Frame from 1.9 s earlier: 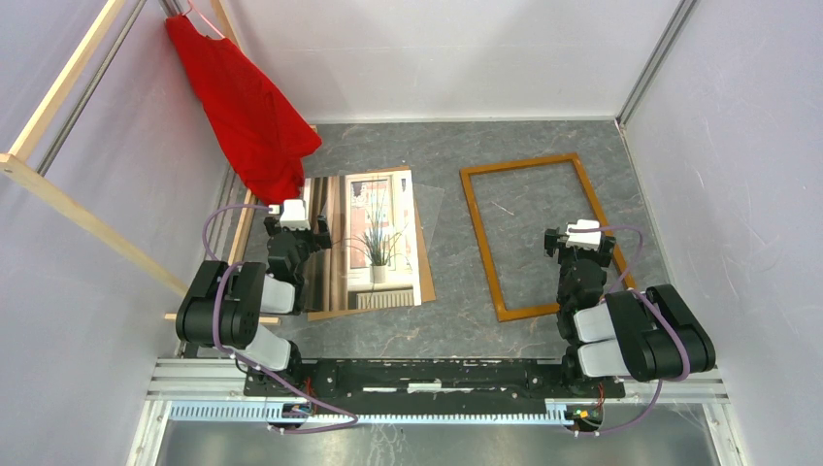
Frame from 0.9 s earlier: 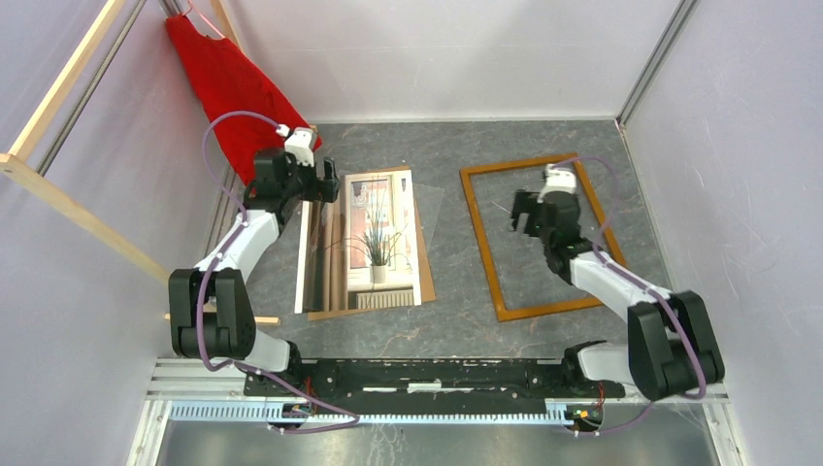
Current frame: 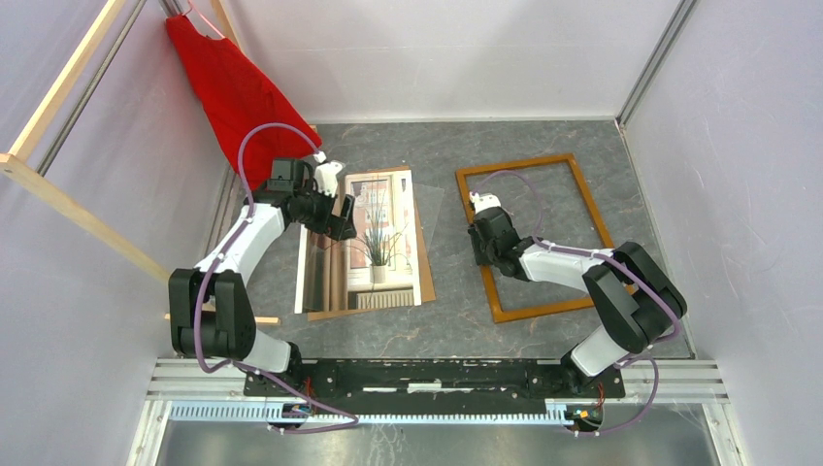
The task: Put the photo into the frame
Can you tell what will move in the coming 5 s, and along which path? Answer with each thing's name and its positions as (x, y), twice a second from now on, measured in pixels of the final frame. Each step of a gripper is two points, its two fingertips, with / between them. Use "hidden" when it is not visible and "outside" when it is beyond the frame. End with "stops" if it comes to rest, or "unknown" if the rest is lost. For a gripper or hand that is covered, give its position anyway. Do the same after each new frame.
wooden picture frame: (544, 237) (514, 215) (478, 198) (448, 199) (454, 200) (464, 200) (481, 197) (499, 197) (505, 204) (501, 221) (499, 231)
robot's left gripper: (329, 222)/(354, 233) (342, 224)/(366, 238) (348, 209)/(372, 222) (350, 195)/(374, 209) (382, 161)/(409, 177) (422, 136)/(449, 154) (431, 143)/(458, 161) (416, 182)/(440, 202) (406, 219)/(425, 244) (411, 212)/(429, 238) (406, 216)/(423, 243)
robot's right gripper: (478, 251)/(484, 250) (461, 231)/(465, 231) (429, 186)/(434, 188) (419, 180)/(422, 183) (439, 172)/(443, 180) (445, 166)/(458, 174) (470, 166)/(484, 167) (521, 164)/(530, 164) (550, 178)/(561, 179) (560, 223)/(569, 222) (562, 237)/(570, 236)

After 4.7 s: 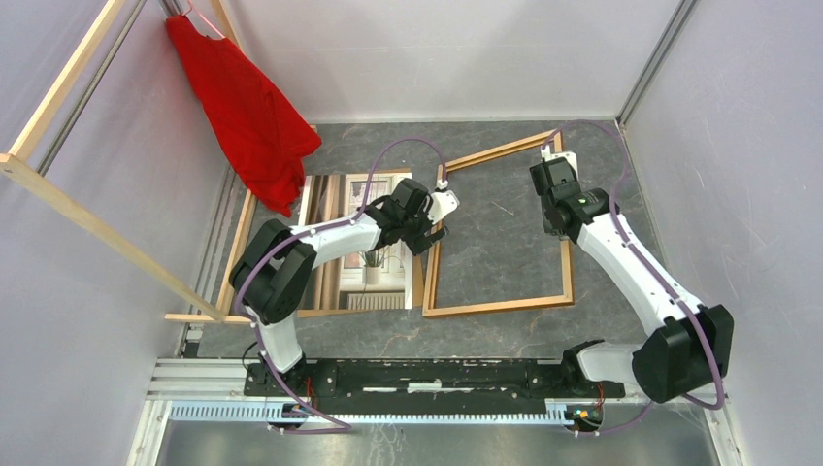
wooden picture frame: (499, 228) (499, 233) (500, 237) (501, 241) (508, 242) stops
clear glass sheet: (365, 241) (361, 241) (360, 241) (357, 241) (356, 241) (356, 241) (352, 241) stops
robot's left gripper: (407, 212)/(425, 239) (407, 215)/(424, 242) (406, 213)/(422, 240) (409, 214)/(426, 241) (419, 213)/(434, 241) (335, 158)/(362, 177) (261, 214)/(290, 228) stops
robot's right gripper: (560, 225)/(569, 225) (564, 240)/(572, 239) (560, 253)/(569, 253) (549, 253)/(571, 251) (528, 239)/(562, 240) (439, 229)/(466, 228) (396, 236)/(421, 238) (401, 232)/(427, 236) (390, 224)/(413, 233) (389, 218)/(409, 228) (391, 198)/(416, 208)

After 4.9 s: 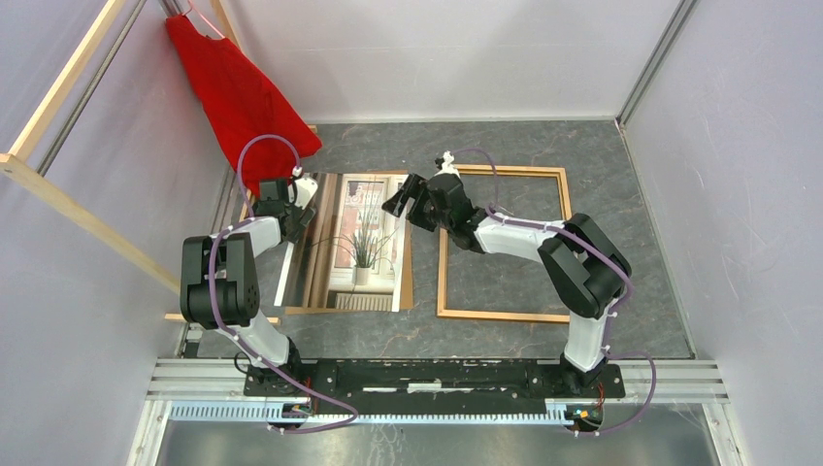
clear glass sheet: (348, 239) (348, 239) (348, 239) (348, 238) (350, 236) (353, 234) (366, 232) (477, 217) (520, 226) (525, 235) (520, 242)
robot's left gripper: (266, 215)/(290, 230) (266, 215)/(291, 230) (267, 215)/(291, 230) (269, 214)/(292, 230) (270, 214)/(292, 230) (272, 215)/(294, 232) (272, 217)/(297, 237) (348, 192)/(369, 218) (420, 199)/(440, 222) (433, 221)/(444, 233) (439, 227)/(453, 241)
robot's right gripper: (386, 204)/(409, 214) (398, 201)/(424, 209) (395, 198)/(421, 208) (396, 197)/(415, 210) (390, 187)/(403, 198) (387, 198)/(393, 203) (401, 190)/(401, 190) (507, 155)/(507, 155) (571, 176)/(571, 176) (568, 194)/(568, 194) (563, 201)/(563, 201)

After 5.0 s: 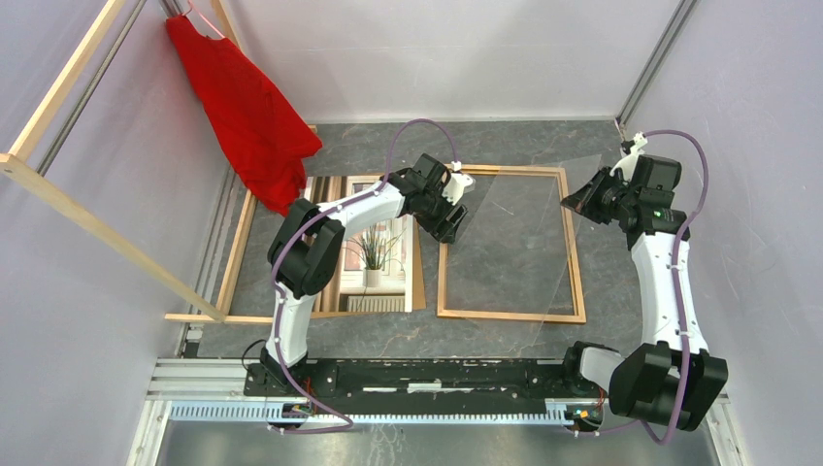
wooden picture frame: (509, 242) (509, 243) (494, 247) (487, 248) stops
clear glass sheet: (521, 242) (514, 249) (497, 253) (492, 247) stops
robot's left gripper: (438, 227)/(453, 241) (439, 235)/(448, 244) (427, 227)/(434, 236) (411, 215)/(424, 233) (387, 229)/(398, 241) (396, 235)/(405, 247) stops
robot's right gripper: (564, 201)/(564, 201) (557, 207)/(557, 207) (540, 221)/(540, 221) (533, 210)/(533, 210) (532, 196)/(532, 196) (532, 200)/(532, 200) stops

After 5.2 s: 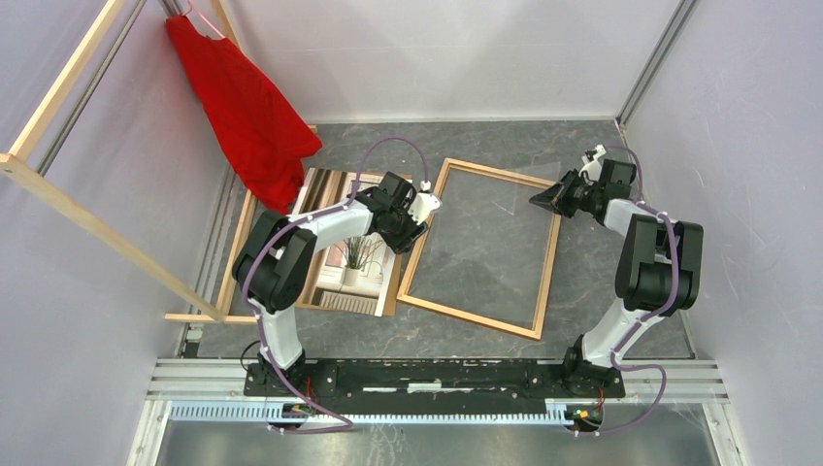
clear glass sheet: (487, 241) (485, 242) (487, 231) (489, 219) (489, 210) (484, 222) (484, 237) (484, 246) (484, 246) (484, 248) (484, 240)
robot's left gripper: (400, 238)/(409, 249) (400, 238)/(408, 250) (399, 240)/(407, 252) (398, 239)/(406, 251) (374, 198)/(384, 206) (375, 207)/(386, 216) (386, 220)/(396, 229) (387, 221)/(397, 230) (388, 222)/(397, 231) stops
robot's right gripper: (531, 200)/(531, 200) (520, 199)/(526, 208) (516, 236)/(522, 243) (522, 226)/(522, 226) (521, 192)/(521, 192) (514, 218)/(514, 218) (515, 232)/(515, 232) (519, 244)/(519, 244) (521, 244)/(521, 244) (521, 248)/(521, 248) (523, 238)/(523, 238)

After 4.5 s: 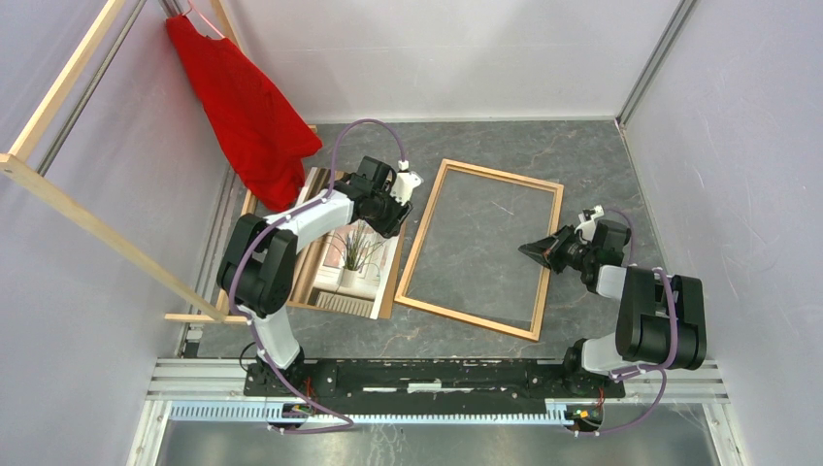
clear glass sheet: (484, 248) (484, 241) (485, 233) (482, 230) (480, 232) (479, 235) (477, 229) (476, 224) (475, 220) (477, 231) (478, 231)
robot's left gripper: (388, 223)/(398, 232) (389, 224)/(399, 234) (393, 233)/(402, 242) (395, 232)/(404, 241) (396, 233)/(404, 242) stops
robot's right gripper: (521, 247)/(521, 247) (522, 244)/(522, 244) (522, 229)/(522, 229) (514, 224)/(514, 224) (514, 227)/(514, 227) (515, 233)/(515, 233) (511, 228)/(511, 228) (505, 219)/(505, 219) (502, 216)/(502, 216) (511, 226)/(511, 226) (513, 228)/(513, 228)

